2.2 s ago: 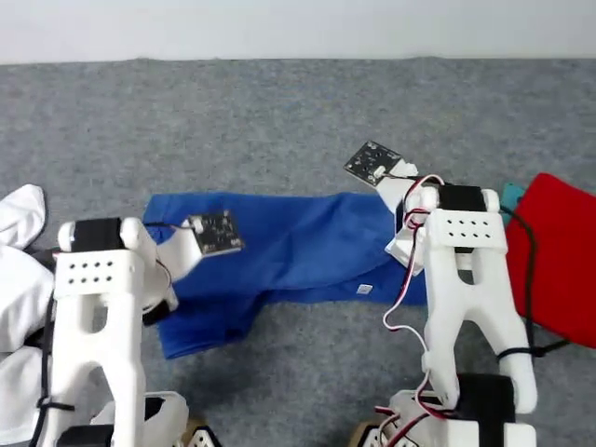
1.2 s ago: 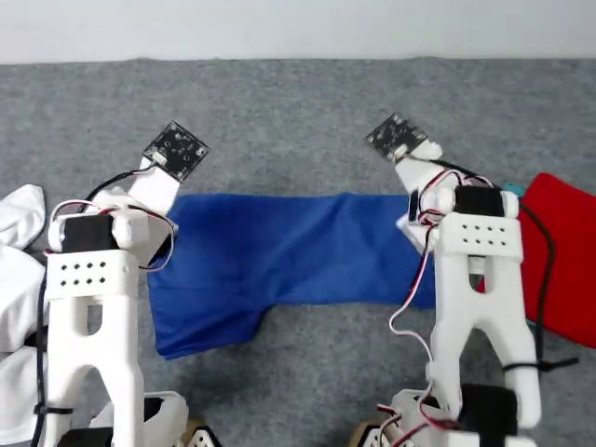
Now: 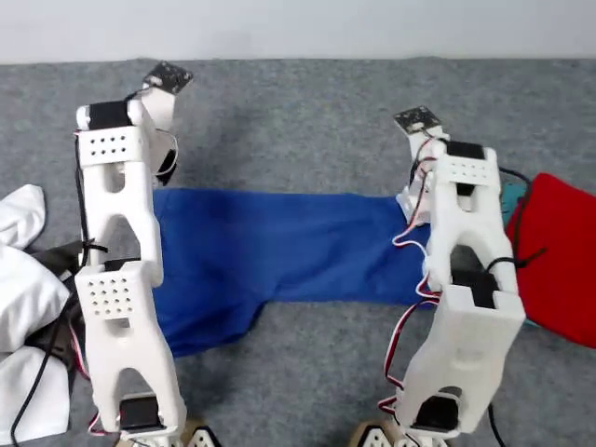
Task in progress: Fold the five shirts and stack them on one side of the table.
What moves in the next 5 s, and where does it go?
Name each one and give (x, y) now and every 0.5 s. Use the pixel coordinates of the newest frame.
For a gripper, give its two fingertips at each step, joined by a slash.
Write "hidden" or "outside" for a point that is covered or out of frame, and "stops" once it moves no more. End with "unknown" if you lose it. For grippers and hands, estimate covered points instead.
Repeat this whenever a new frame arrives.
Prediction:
blue shirt: (277, 255) (277, 255) (277, 255) (277, 255) (277, 256) (279, 254) (284, 249) (287, 246) stops
left gripper: (161, 197)/(155, 194) (111, 199)/(95, 193) outside outside outside outside outside outside outside outside outside
right gripper: (415, 214)/(425, 214) (367, 222)/(377, 221) (265, 285)/(273, 281) (206, 333)/(210, 338) (192, 339)/(195, 346) (183, 307)/(186, 310) (200, 263)/(204, 266) (209, 231)/(215, 240) (225, 217)/(233, 229) (275, 223)/(284, 229) (325, 228)/(335, 229)

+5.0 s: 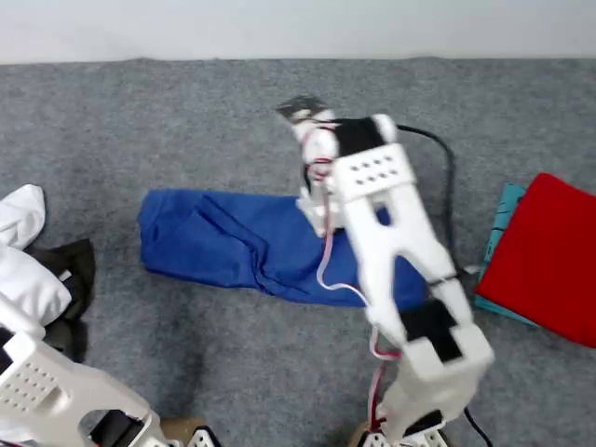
blue shirt: (288, 246) (288, 246) (288, 246) (290, 247) (301, 250) (302, 248) (280, 246) (260, 245) (255, 244) stops
right gripper: (325, 228)/(335, 229) (365, 233)/(376, 240) (388, 236)/(395, 253) (398, 248)/(403, 254) (406, 251)/(412, 254) (362, 237)/(367, 239) (278, 230)/(284, 232) (229, 224)/(234, 227) (223, 220)/(228, 224) (228, 241)/(233, 245) (216, 260)/(221, 264)

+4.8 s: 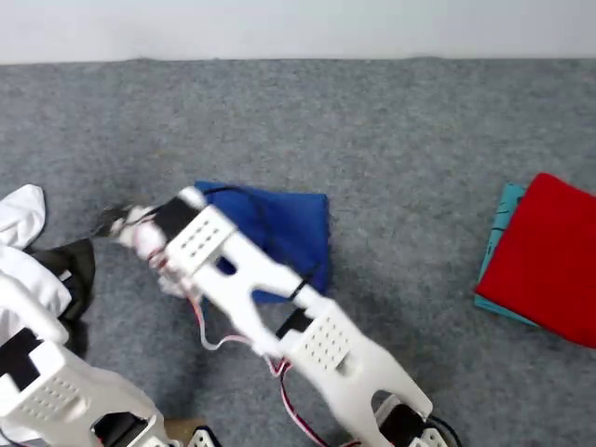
blue shirt: (254, 244) (254, 245) (253, 248) (253, 248) (252, 248) (252, 248) (252, 248) (253, 250) (255, 250) (308, 243) (335, 217)
right gripper: (195, 285)/(199, 289) (249, 223)/(254, 226) (207, 284)/(211, 288) (208, 248)/(213, 252) (210, 220)/(214, 223) (225, 218)/(230, 222) (250, 227)/(259, 229) (271, 262)/(296, 256) (295, 281)/(314, 271) (369, 251)/(384, 244) (391, 203)/(408, 201)

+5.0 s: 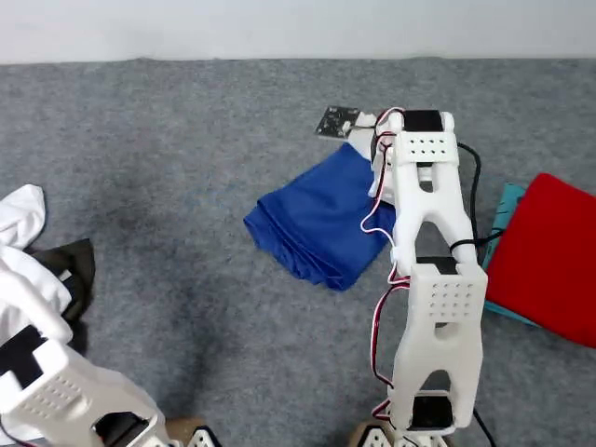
blue shirt: (335, 217) (335, 217) (332, 216) (330, 216) (331, 216) (331, 216) (331, 216) (331, 216) (331, 216) (332, 214) (352, 211)
right gripper: (391, 203)/(408, 201) (326, 210)/(337, 210) (265, 220)/(271, 221) (267, 218)/(274, 219) (305, 212)/(313, 212) (320, 206)/(331, 208) (328, 201)/(343, 204) (335, 197)/(354, 200) (335, 199)/(354, 205) (346, 202)/(359, 208) (380, 192)/(386, 196)

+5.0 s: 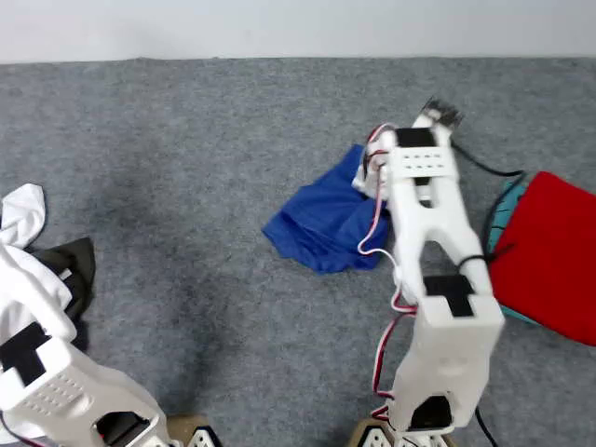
blue shirt: (352, 211) (422, 219) (514, 222) (536, 235) (558, 248) stops
right gripper: (380, 192)/(386, 196) (419, 194)/(426, 197) (510, 210)/(518, 213) (547, 221)/(554, 224) (583, 231)/(590, 235) (561, 229)/(570, 234) (510, 248)/(519, 251) (510, 250)/(519, 253) (518, 250)/(526, 253) (525, 250)/(533, 253) (532, 249)/(541, 253)

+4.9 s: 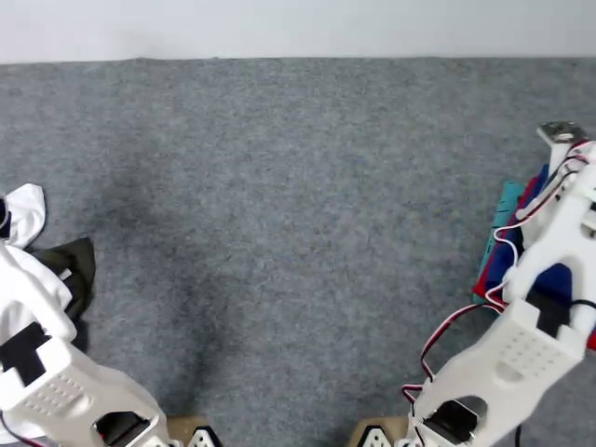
white shirt: (22, 321) (22, 321) (22, 321) (22, 321) (22, 321) (22, 321) (22, 320) (12, 284) (23, 213) (130, 197) (236, 201)
left gripper: (9, 255)/(2, 255) (9, 255)/(2, 255) (20, 251)/(10, 251) (24, 250)/(13, 249) (23, 249)/(12, 248) (20, 258)/(7, 260) (31, 309)/(4, 316) (18, 320)/(5, 321) (12, 254)/(3, 254) (98, 206)/(89, 203) (183, 183)/(170, 176)
right gripper: (531, 250)/(539, 253) (537, 247)/(546, 250) (515, 250)/(524, 254) (509, 258)/(517, 262) (514, 261)/(522, 264) (511, 246)/(519, 249) (447, 279)/(457, 281) (442, 280)/(452, 282) stops

